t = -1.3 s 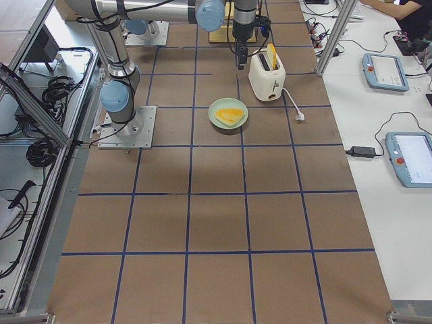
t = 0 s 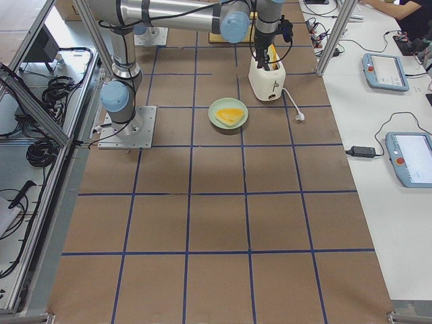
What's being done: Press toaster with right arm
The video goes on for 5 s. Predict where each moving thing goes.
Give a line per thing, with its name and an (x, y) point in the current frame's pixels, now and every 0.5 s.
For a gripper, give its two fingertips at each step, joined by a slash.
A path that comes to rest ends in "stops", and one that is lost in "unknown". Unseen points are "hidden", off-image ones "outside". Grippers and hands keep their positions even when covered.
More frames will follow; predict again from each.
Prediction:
black robot gripper: (265, 70)/(268, 70) (269, 74)/(272, 74) (273, 78)/(276, 78) (276, 82)/(279, 82) (275, 85)/(278, 85) (274, 88)/(277, 88) (275, 91)/(277, 91) (280, 88)/(283, 87) (285, 84)/(288, 84) (281, 79)/(284, 79) (259, 70)/(261, 70)

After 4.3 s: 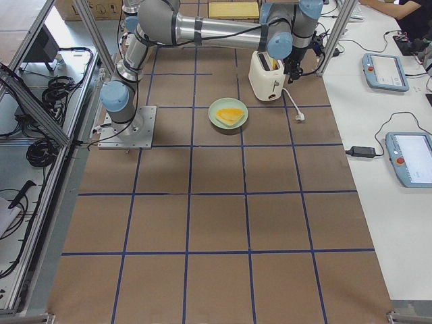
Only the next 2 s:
black robot gripper: (289, 82)/(292, 82) (267, 73)/(269, 73) (244, 64)/(247, 64) (237, 63)/(240, 63) (236, 63)/(238, 63)

